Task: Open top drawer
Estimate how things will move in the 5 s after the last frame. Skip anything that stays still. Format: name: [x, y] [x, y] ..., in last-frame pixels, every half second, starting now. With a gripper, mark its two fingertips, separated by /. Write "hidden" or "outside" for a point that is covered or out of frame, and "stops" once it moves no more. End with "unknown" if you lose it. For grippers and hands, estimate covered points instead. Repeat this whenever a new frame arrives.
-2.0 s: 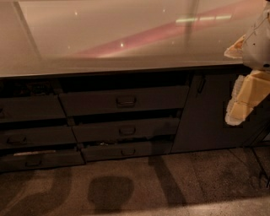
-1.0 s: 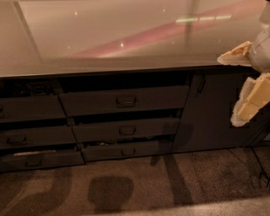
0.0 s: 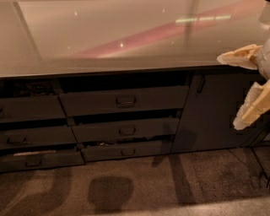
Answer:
robot gripper: [218, 58]/[237, 128] [220, 59]/[236, 136] [221, 59]/[237, 138] [213, 80]/[226, 139] [212, 99]/[220, 140] [204, 99]/[212, 141] [180, 97]/[190, 142] [168, 96]/[179, 142] [165, 94]/[174, 143] [168, 95]/[177, 141] [178, 97]/[185, 134]

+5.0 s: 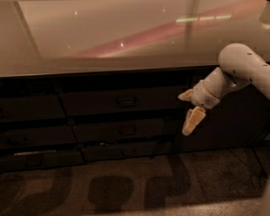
robot gripper: [178, 97]/[185, 134] [179, 99]/[185, 135] [182, 100]/[190, 140] [185, 101]/[194, 146] [185, 100]/[192, 145] [177, 98]/[185, 144] [175, 100]/[183, 144] [178, 84]/[185, 126] [181, 80]/[187, 120] [184, 82]/[190, 120] [183, 81]/[189, 117]

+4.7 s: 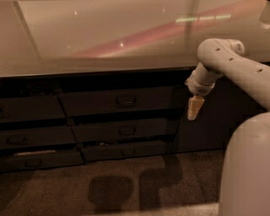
robot gripper: [185, 83]/[191, 119] [182, 80]/[188, 116] [178, 78]/[184, 113] [171, 78]/[176, 112] [162, 78]/[168, 113] [163, 80]/[171, 114] [165, 79]/[178, 113] [166, 80]/[178, 113] [168, 82]/[179, 116] [171, 84]/[179, 115] [171, 84]/[175, 110]

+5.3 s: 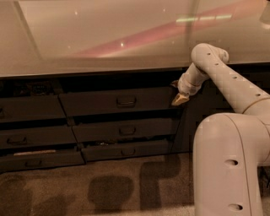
dark gray drawer: [124, 101] [124, 101] [124, 101] [125, 101] [125, 102] [125, 107] [125, 112] [126, 114] [126, 116] [126, 116] [127, 119]
green snack bag: hidden hidden hidden hidden hidden [115, 82] [115, 85] [115, 88] [115, 89] [115, 90] [116, 93]
robot gripper: [171, 84]/[173, 105] [171, 84]/[172, 102] [171, 84]/[172, 101] [171, 84]/[173, 100] [172, 84]/[174, 99] [183, 89]/[185, 95] [187, 97]/[190, 101] [185, 101]/[187, 104] [184, 102]/[186, 105] [181, 97]/[183, 105] [180, 85]/[184, 110]

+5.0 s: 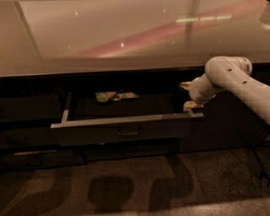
dark gray drawer: [127, 119] [127, 124] [127, 124] [127, 124] [127, 124] [127, 124] [127, 124] [127, 124] [127, 124] [127, 127] [128, 130]
green snack bag: [116, 93] [115, 102] [115, 102] [115, 102] [115, 102] [115, 102] [115, 102] [115, 102] [115, 102] [115, 105] [115, 108]
robot gripper: [180, 85]/[184, 110] [180, 81]/[189, 119] [180, 81]/[189, 119] [175, 82]/[186, 120] [165, 86]/[180, 123] [166, 93]/[176, 117] [168, 103]/[170, 107] [169, 107]/[171, 110] [170, 116]/[173, 121] [174, 122]/[178, 127] [177, 127]/[181, 133]

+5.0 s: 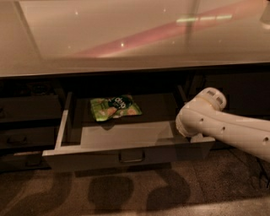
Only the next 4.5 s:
dark gray drawer: [128, 130] [128, 134] [130, 139] [130, 144] [130, 147] [130, 147] [130, 148] [131, 151] [131, 158] [132, 162]
green snack bag: [115, 108] [115, 112] [116, 119] [117, 124] [116, 128] [116, 128] [116, 128] [116, 132] [117, 141] [117, 147]
robot gripper: [177, 127]/[181, 133] [181, 132]/[186, 140] [179, 130]/[191, 150] [173, 124]/[193, 158] [171, 122]/[194, 162] [171, 124]/[195, 165] [172, 125]/[196, 167] [170, 129]/[197, 179] [172, 137]/[200, 187] [173, 142]/[201, 193]

